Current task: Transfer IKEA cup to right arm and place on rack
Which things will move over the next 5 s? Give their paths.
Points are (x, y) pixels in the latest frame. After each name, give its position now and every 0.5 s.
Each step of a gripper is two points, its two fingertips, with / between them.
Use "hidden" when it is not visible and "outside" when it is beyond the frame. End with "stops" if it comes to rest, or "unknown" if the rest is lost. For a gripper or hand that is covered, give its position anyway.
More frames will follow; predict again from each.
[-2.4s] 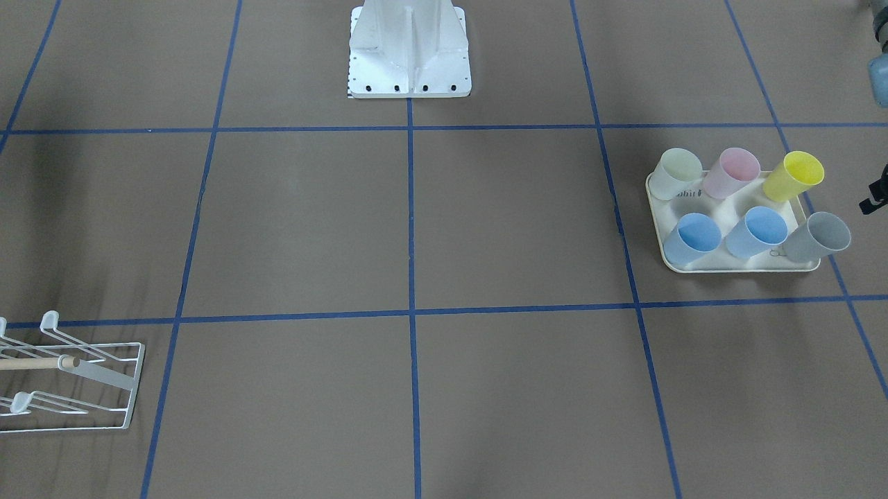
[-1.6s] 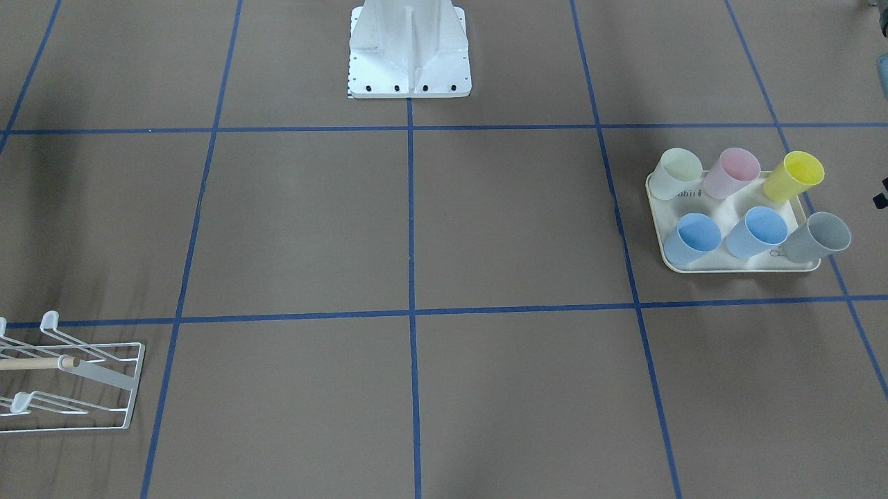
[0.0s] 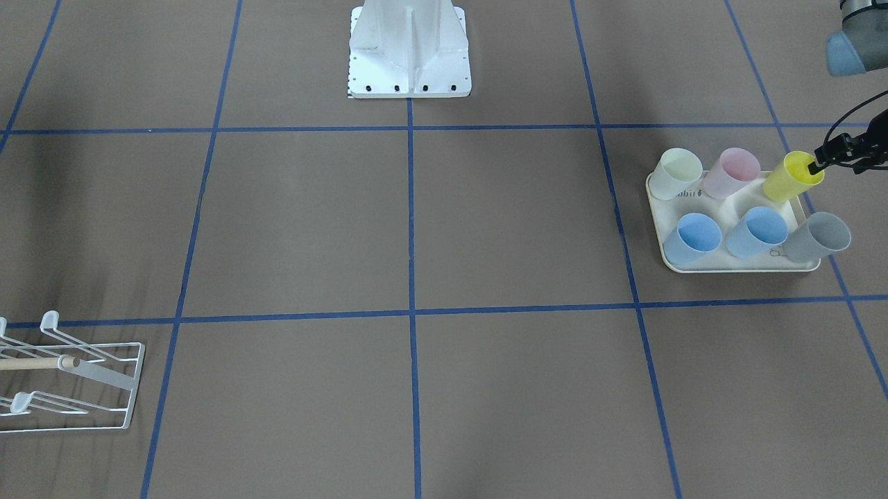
yellow cup: (794, 176) (807, 173) (820, 171) (833, 168) (794, 190) (750, 216) (639, 218) (540, 213) (507, 193) (480, 167) (467, 139)
robot's left gripper: (852, 171)/(811, 171) (833, 174)/(800, 174) (811, 174)/(809, 174) (863, 166)/(862, 166) (864, 177)/(863, 177) (769, 212)/(768, 213) (636, 209)/(635, 209) (548, 214)/(547, 214) (517, 195)/(516, 195) (480, 164)/(479, 164) (472, 140)/(472, 140)
robot's right gripper: outside outside outside outside (15, 218)/outside (147, 213)/(102, 225) (239, 189)/(196, 206) (273, 178)/(235, 202) (325, 168)/(290, 191) (366, 138)/(334, 171) (378, 108)/(357, 149)

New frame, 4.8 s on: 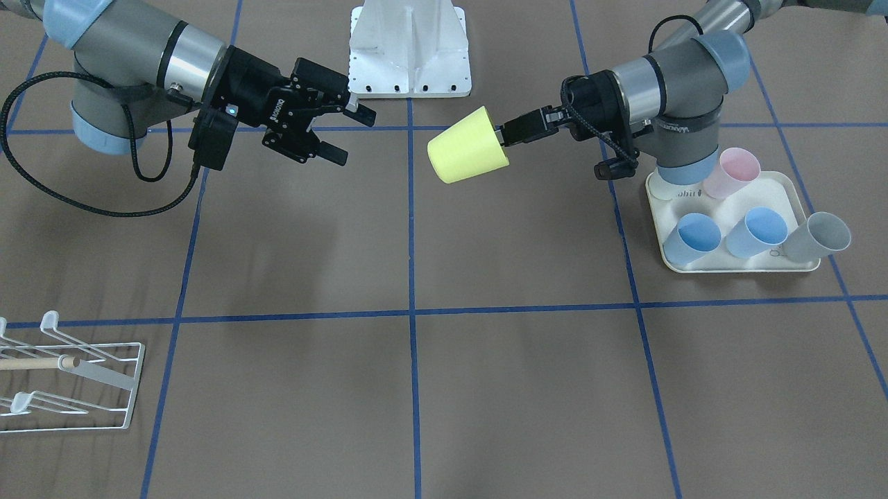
yellow cup: (468, 147) (465, 129) (447, 100) (430, 76) (429, 74) (427, 71) (426, 69) (421, 67) (355, 132) (279, 194) (182, 234)
robot's left gripper: (473, 148)/(473, 148) (464, 122)/(465, 122) (440, 92)/(441, 92) (429, 75)/(430, 75) (427, 72)/(428, 72) (424, 69)/(425, 69) (421, 69)/(424, 69) (447, 67)/(464, 65) (505, 107)/(532, 102) (603, 167)/(617, 149) (692, 207)/(692, 194)
robot's right gripper: (372, 124)/(346, 160) (391, 88)/(375, 133) (406, 70)/(392, 118) (409, 61)/(397, 112) (411, 55)/(401, 105) (413, 60)/(405, 103) (412, 60)/(407, 98) (404, 59)/(401, 97) (358, 92)/(357, 127) (264, 201)/(258, 226) (142, 261)/(121, 282)

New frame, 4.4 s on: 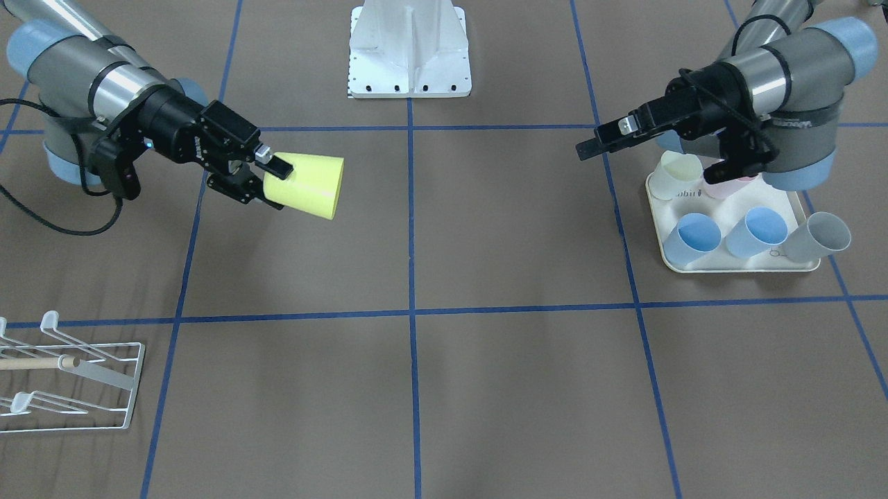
yellow cup: (304, 184) (206, 224) (108, 264) (52, 285) (44, 285) (37, 284) (36, 293) (35, 303) (42, 310) (54, 316) (66, 322)
robot's left gripper: (576, 152)/(594, 138) (679, 199)/(682, 184) (706, 222)/(701, 214) (708, 227)/(702, 220) (708, 227)/(703, 221) (708, 226)/(703, 220) (709, 226)/(703, 219) (709, 224)/(703, 217) (708, 221)/(703, 213) stops
robot's right gripper: (289, 174)/(286, 202) (173, 250)/(155, 272) (75, 281)/(46, 298) (42, 268)/outside (41, 270)/outside (40, 280)/outside (39, 292)/outside (41, 303)/outside (59, 306)/(9, 313) (68, 307)/(8, 316) (72, 303)/(0, 313)

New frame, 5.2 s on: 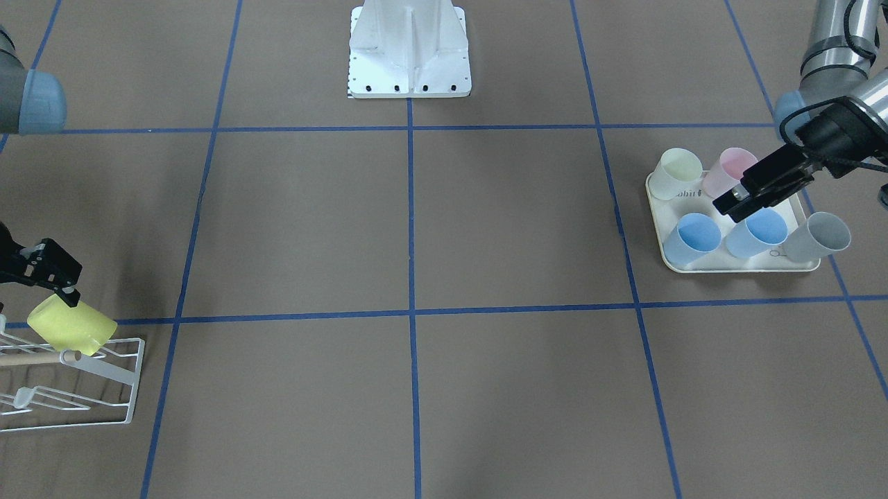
pink cup: (731, 173) (731, 173) (731, 173) (731, 173) (731, 173) (731, 173) (742, 165) (753, 155) (730, 153) (651, 162) (572, 170)
robot's left gripper: (726, 219)/(714, 210) (789, 224)/(765, 215) (834, 224)/(798, 218) (842, 189)/(797, 189) (807, 167)/(763, 165) (779, 170)/(739, 168) (757, 174)/(742, 173) (755, 161)/(753, 160) (778, 148)/(777, 148) (730, 162)/(729, 162) (558, 165)/(558, 165)
robot's right gripper: (73, 302)/(2, 312) (76, 299)/(6, 310) (77, 299)/(7, 309) (79, 298)/(8, 309) (80, 299)/(10, 309) (81, 299)/(12, 310) (82, 298)/(13, 309) (85, 297)/(15, 309) (105, 296)/(38, 306) (159, 286)/(104, 297) (224, 232)/(191, 251)

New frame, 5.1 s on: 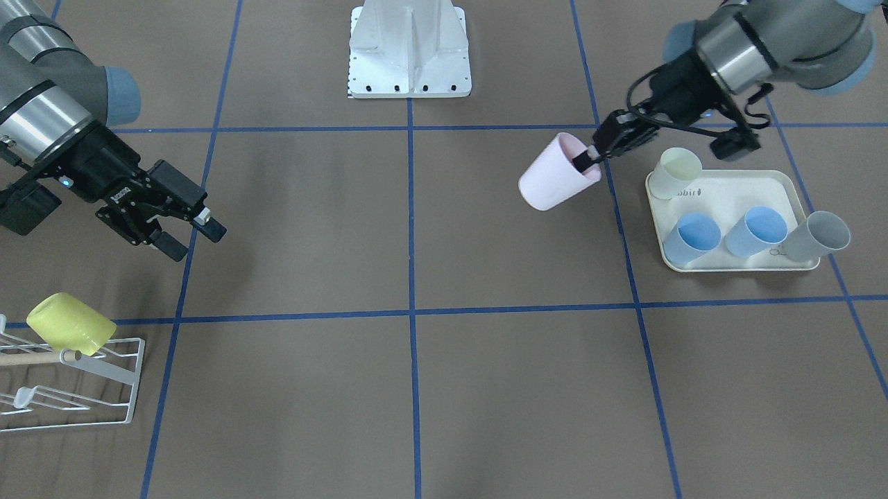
pink cup: (559, 172) (495, 136) (430, 99) (409, 82) (402, 72) (399, 69) (397, 67) (397, 65) (400, 65) (405, 68) (381, 84)
robot's left gripper: (532, 161)/(531, 160) (456, 119)/(456, 119) (426, 95)/(427, 95) (417, 88)/(417, 87) (411, 74)/(411, 74) (408, 71)/(408, 71) (407, 70)/(407, 70) (406, 69)/(407, 68) (407, 72)/(408, 71) (409, 74)/(416, 66) (429, 95)/(438, 85)
robot's right gripper: (231, 222)/(202, 243) (257, 172)/(240, 204) (311, 104)/(305, 151) (362, 68)/(355, 122) (378, 64)/(372, 119) (382, 65)/(376, 120) (383, 60)/(378, 115) (385, 61)/(380, 114) (389, 64)/(386, 105) (389, 63)/(387, 101) (379, 60)/(378, 100)

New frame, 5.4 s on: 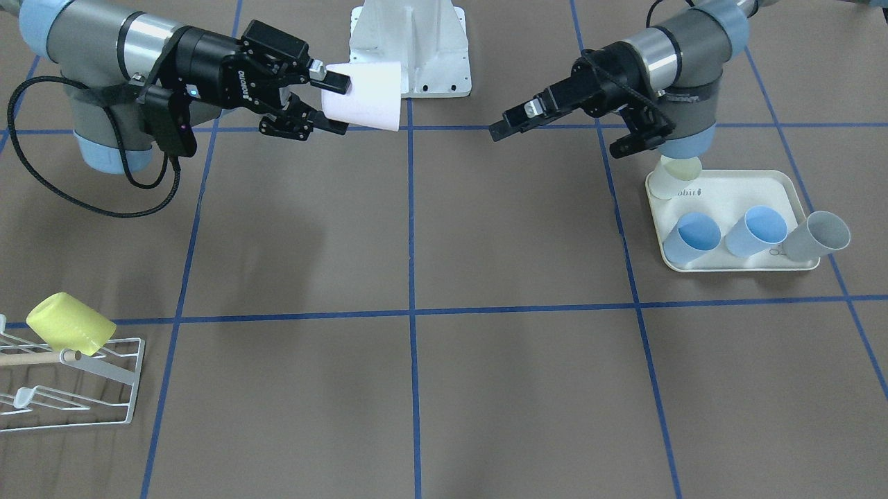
pink cup: (362, 96) (274, 170) (166, 218) (101, 234) hidden hidden (0, 297) (0, 305) (1, 320) (9, 328) (17, 333)
robot's left gripper: (487, 133)/(500, 121) (589, 191)/(592, 177) (676, 231)/(663, 222) (694, 242)/(677, 237) (694, 242)/(676, 237) (693, 242)/(675, 238) (692, 242)/(675, 238) (691, 241)/(674, 237) stops
robot's right gripper: (348, 89)/(347, 126) (269, 165)/(260, 195) (135, 220)/(115, 245) outside outside outside outside outside outside outside outside

